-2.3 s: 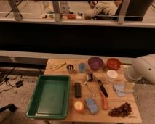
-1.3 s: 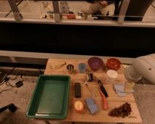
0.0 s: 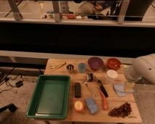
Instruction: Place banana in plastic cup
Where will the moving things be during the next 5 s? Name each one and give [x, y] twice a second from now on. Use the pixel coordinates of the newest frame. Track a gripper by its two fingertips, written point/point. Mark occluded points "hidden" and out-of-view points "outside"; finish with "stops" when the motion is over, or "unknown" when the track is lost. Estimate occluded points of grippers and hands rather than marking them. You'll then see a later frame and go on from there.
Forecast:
robot's right gripper: [125, 89]/[121, 67] [125, 90]/[120, 67] [117, 91]/[111, 69] [110, 90]/[105, 68] [103, 89]/[99, 67] [103, 89]/[98, 67] [98, 88]/[94, 66] [84, 85]/[80, 64] [80, 78]/[76, 59] [72, 78]/[68, 58] [70, 78]/[67, 58]

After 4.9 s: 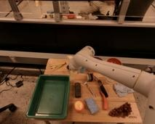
robot's right gripper: [70, 78]/[67, 58] [70, 78]/[66, 59] [60, 77]/[55, 58] [58, 74]/[53, 56] [55, 73]/[50, 55] [52, 71]/[47, 54] [53, 72]/[49, 55] [54, 71]/[50, 55] [54, 71]/[50, 55] [53, 70]/[49, 54] [56, 69]/[53, 53]

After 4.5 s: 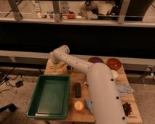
yellow banana peel: [58, 66] [58, 66] [58, 66] [58, 66] [58, 66] [58, 66] [58, 65] [58, 64] [59, 62] [59, 59] [63, 57]
robot's right gripper: [53, 70]/[49, 54] [56, 69]/[53, 53] [58, 69]/[56, 54] [55, 69]/[53, 53] [55, 66]/[54, 57] [56, 67]/[55, 58] [56, 67]/[55, 59] [56, 65]/[55, 62] [56, 64]/[55, 62] [56, 61]/[56, 58] [61, 58]/[61, 56]

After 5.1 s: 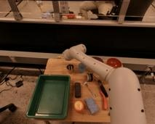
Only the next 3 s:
yellow banana peel: [63, 57] [68, 57] [72, 57] [75, 58] [77, 60] [79, 62] [80, 63]
robot's right gripper: [62, 58]/[62, 56] [65, 58]/[65, 55] [69, 59]/[69, 56] [73, 59]/[73, 57] [75, 61]/[76, 58] [77, 62]/[78, 60] [79, 63]/[79, 61]

